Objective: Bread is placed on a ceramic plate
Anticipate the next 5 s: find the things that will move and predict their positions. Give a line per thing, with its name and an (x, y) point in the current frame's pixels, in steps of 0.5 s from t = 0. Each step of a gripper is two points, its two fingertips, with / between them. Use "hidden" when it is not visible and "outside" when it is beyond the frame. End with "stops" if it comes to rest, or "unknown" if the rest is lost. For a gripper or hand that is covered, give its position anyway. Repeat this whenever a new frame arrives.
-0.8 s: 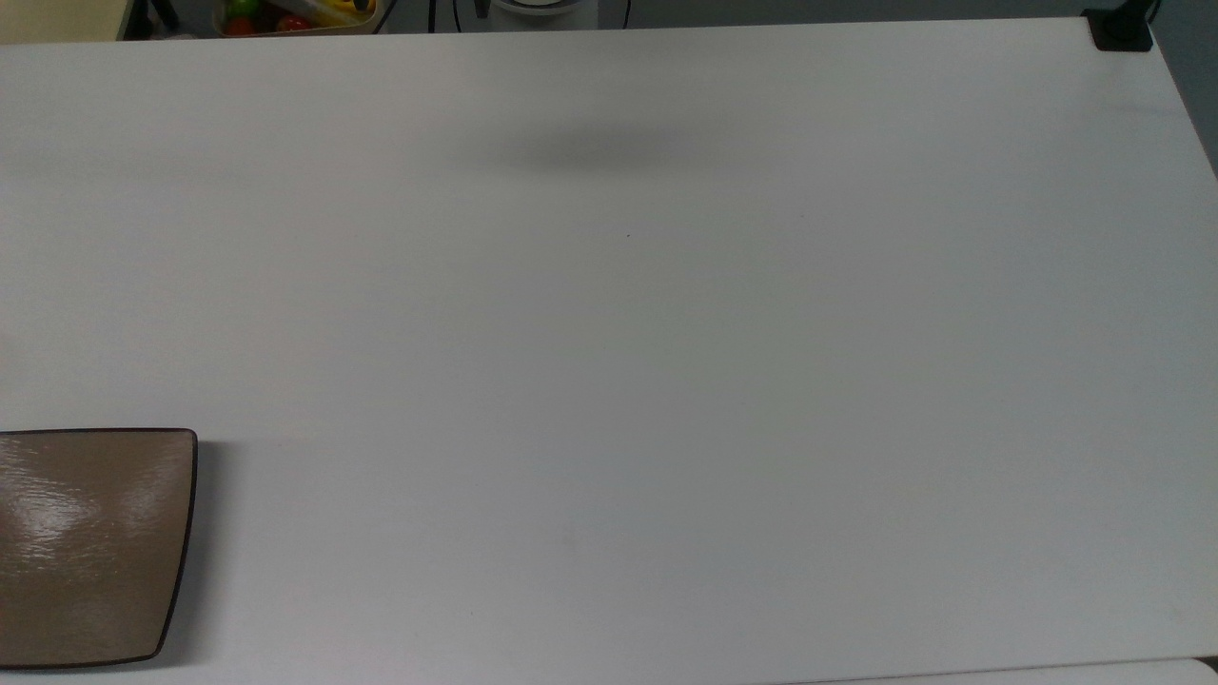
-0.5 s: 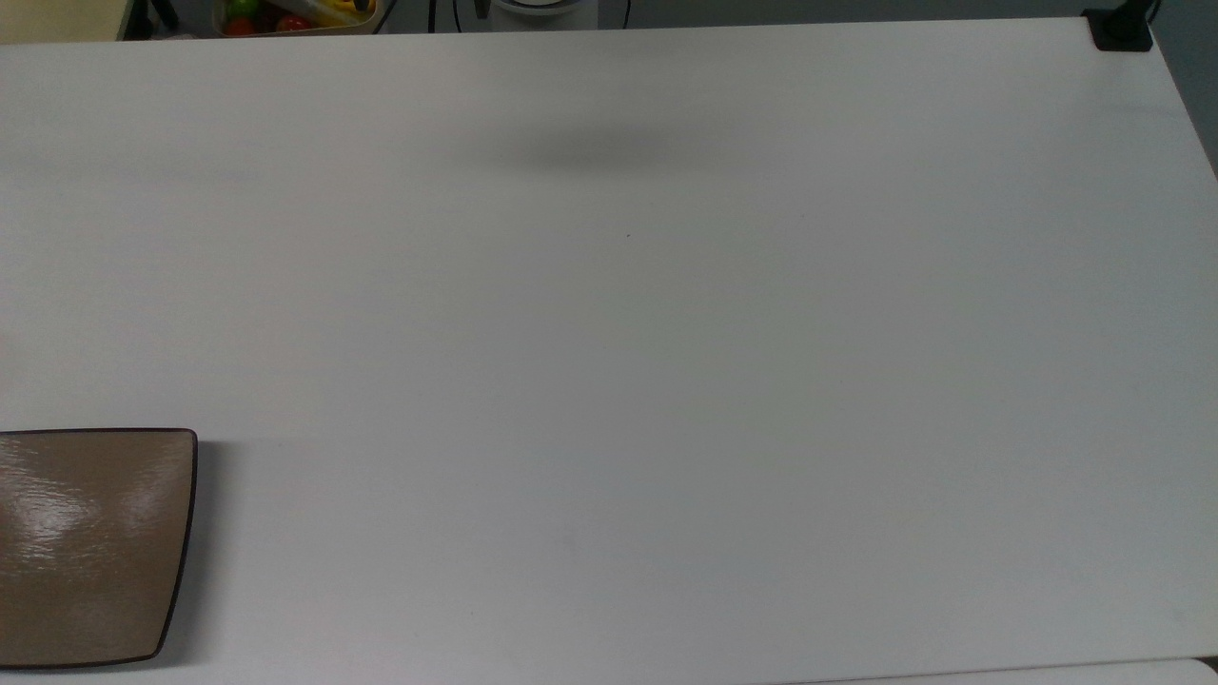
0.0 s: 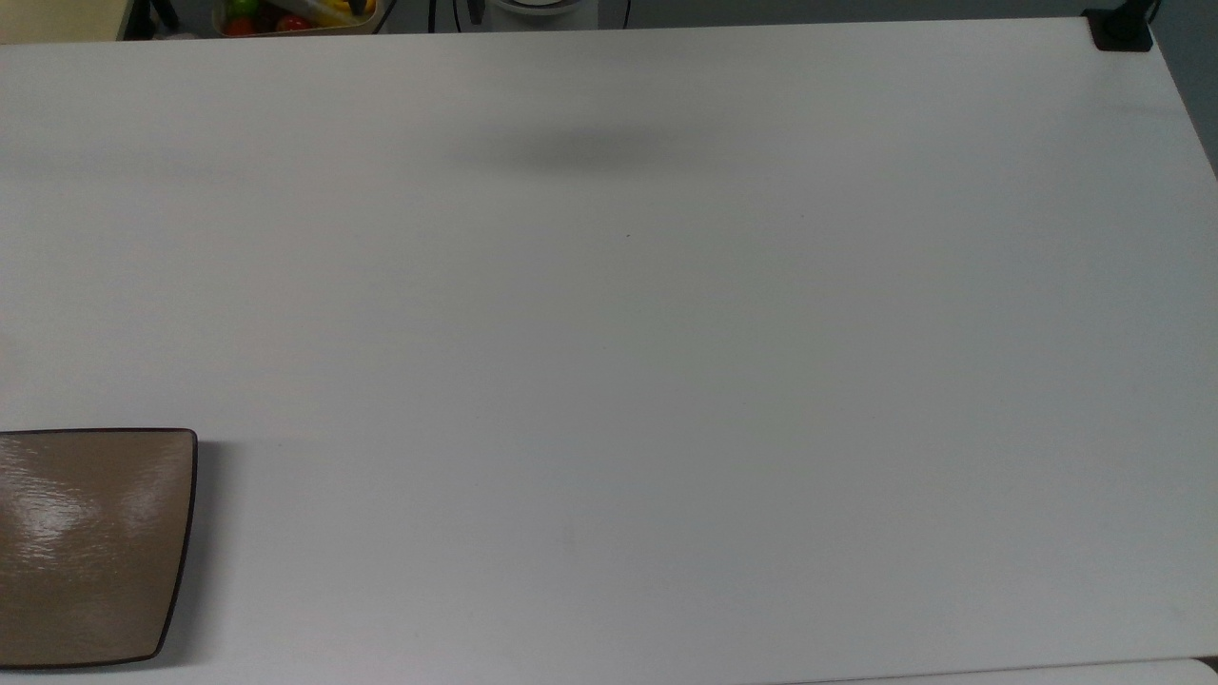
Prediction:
gripper: (366, 11)/(473, 19) (279, 32)/(383, 52) (163, 120)/(260, 152) (65, 196)/(153, 237) outside/(62, 289) outside/(3, 319) outside outside outside outside outside

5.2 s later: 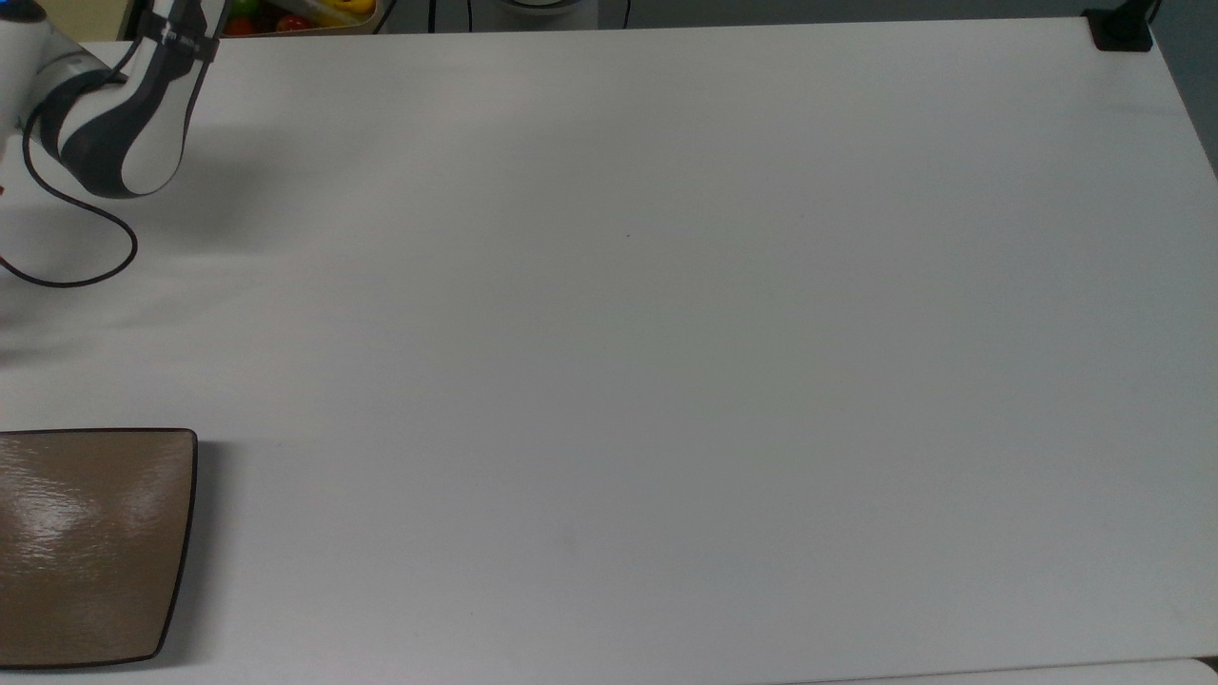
oval sugared bread: hidden hidden (10, 480) (65, 499) (89, 523) stops
gripper: outside outside (16, 456)/(46, 471) (35, 463)/(94, 489) (29, 457)/(100, 488) (16, 445)/(95, 483) (74, 334)/(163, 374) (239, 197)/(337, 223) (357, 110)/(456, 122) (390, 84)/(490, 91) (398, 83)/(498, 89)

